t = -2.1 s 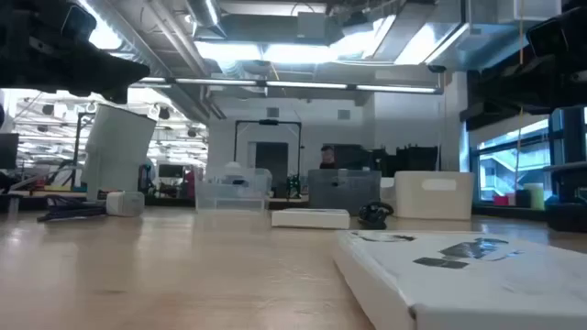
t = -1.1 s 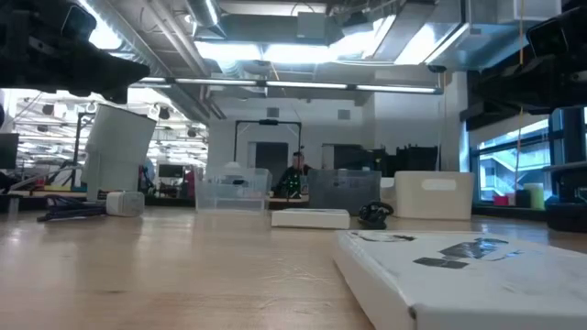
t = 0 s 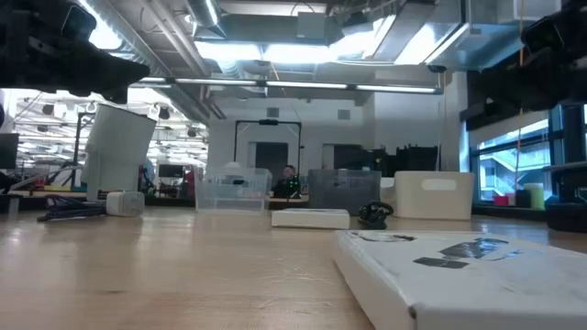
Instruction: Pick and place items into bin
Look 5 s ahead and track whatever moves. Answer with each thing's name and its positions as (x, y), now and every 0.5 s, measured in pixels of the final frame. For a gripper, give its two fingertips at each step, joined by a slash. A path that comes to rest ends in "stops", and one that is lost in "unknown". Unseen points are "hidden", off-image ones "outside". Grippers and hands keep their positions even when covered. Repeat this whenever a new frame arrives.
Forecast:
dark rounded case: (571, 217) (571, 217) (571, 217) (571, 217) (571, 217) (571, 217) (571, 217) (573, 217) (573, 218) (546, 209) (478, 187)
robot's right gripper: (472, 81)/(470, 82) (473, 33)/(471, 35) (438, 19)/(438, 19) (449, 75)/(450, 75) (513, 142)/(519, 140) (539, 184)/(556, 181) (560, 199)/(575, 193) (583, 219)/outside (574, 232)/(583, 224) (565, 211)/(573, 207) (406, 110)/(416, 116)

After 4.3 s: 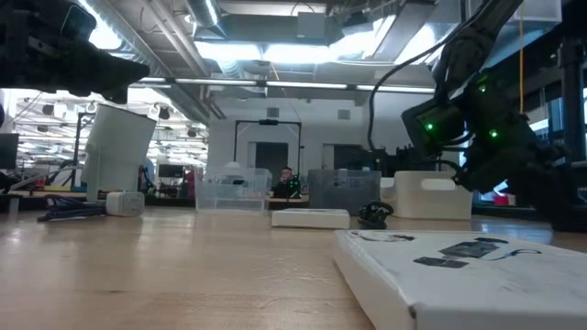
dark rounded case: (573, 218) (505, 196) (437, 174) hidden hidden hidden hidden hidden hidden hidden hidden
robot's left gripper: (148, 71)/(148, 70) (148, 71)/(148, 70) (148, 70)/(148, 70) (148, 70)/(148, 70) (148, 71)/(148, 70) (148, 71)/(148, 70) (148, 71)/(148, 70) (149, 65)/(148, 64) (147, 49)/(146, 49) (175, 41)/(175, 41) (172, 52)/(172, 52)
robot's right gripper: (574, 228)/(581, 222) (464, 147)/(474, 153) (392, 133)/(401, 136) (406, 189)/(416, 189) (407, 191)/(416, 191) (404, 153)/(408, 153) (402, 74)/(402, 75) (421, 105)/(422, 106) (463, 140)/(464, 140) (530, 159)/(530, 159) (562, 144)/(561, 144)

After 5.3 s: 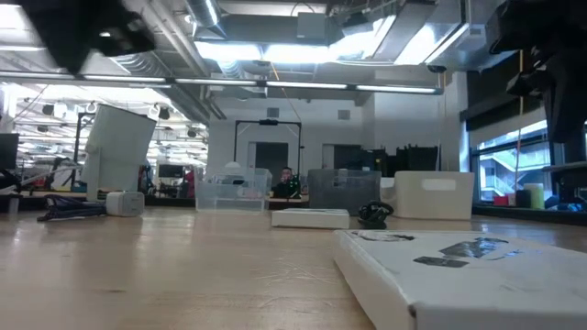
thin black cable bundle: hidden hidden hidden hidden (249, 65) (297, 86) (336, 135) (341, 171) hidden hidden hidden
robot's left gripper: (53, 74)/(41, 65) outside outside outside (191, 48)/(192, 48) (297, 91)/(297, 91) (329, 134)/(329, 134) (322, 164)/(324, 163) (321, 164)/(327, 162) (330, 116)/(336, 111) (316, 85)/(317, 84)
robot's right gripper: (562, 140)/(562, 140) (545, 132)/(545, 133) (542, 132)/(542, 132) (534, 131)/(533, 132) (508, 129)/(508, 129) (468, 139)/(468, 139) (442, 130)/(442, 130) (438, 132)/(438, 132) (439, 134)/(439, 134) stops

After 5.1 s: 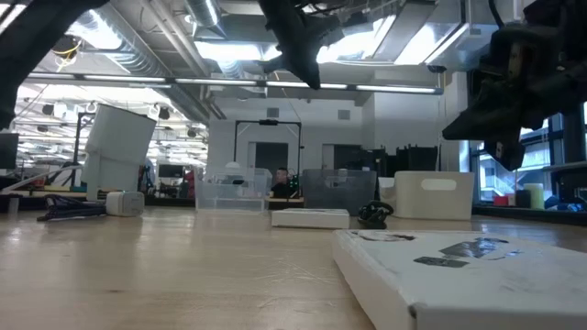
robot's left gripper: (315, 85)/(315, 84) (295, 80)/(295, 80) (204, 80)/(204, 80) (164, 69)/(164, 69) (152, 49)/(152, 49) (141, 44)/(141, 43) (141, 43)/(140, 43) (161, 46)/(161, 46) (184, 46)/(184, 46) (190, 54)/(190, 54) (197, 73)/(197, 73)
robot's right gripper: (443, 133)/(443, 134) (457, 91)/(457, 91) (501, 55)/(501, 55) outside outside outside outside outside (357, 49)/(358, 50) (311, 113)/(312, 113) (344, 177)/(345, 178)

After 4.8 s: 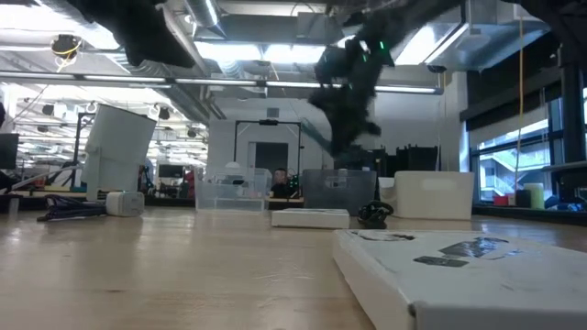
robot's left gripper: (194, 66)/(194, 66) (206, 75)/(206, 75) (205, 85)/(205, 85) (229, 109)/(229, 109) (281, 114)/(281, 114) (281, 144)/(287, 139) (284, 190)/(292, 186) (281, 210)/(287, 207) (276, 213)/(281, 211) (274, 215)/(279, 212) (269, 217)/(274, 215)
robot's right gripper: (334, 159)/(334, 159) (342, 177)/(347, 179) (343, 138)/(349, 142) (355, 92)/(355, 93) (326, 130)/(327, 132) (327, 151)/(332, 157) (334, 176)/(335, 177) (339, 196)/(341, 198) (337, 192)/(348, 204) (341, 198)/(354, 210) (327, 209)/(340, 221)

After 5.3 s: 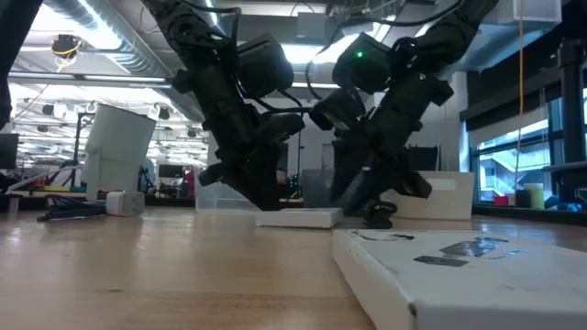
robot's left gripper: (266, 219)/(270, 217) (266, 219)/(270, 217) (260, 221)/(264, 219) (256, 224)/(260, 223) (256, 224)/(260, 223) (257, 223)/(259, 223) (251, 231)/(251, 231) (249, 211)/(249, 211) (263, 193)/(266, 191) (268, 216)/(278, 210) (269, 219)/(269, 219)
robot's right gripper: (330, 199)/(344, 210) (336, 206)/(350, 217) (326, 213)/(341, 224) (320, 209)/(335, 221) (321, 209)/(336, 222) (320, 209)/(335, 221) (321, 210)/(336, 222) (320, 209)/(335, 221) (320, 209)/(334, 221) (320, 209)/(334, 221) (319, 198)/(333, 210)

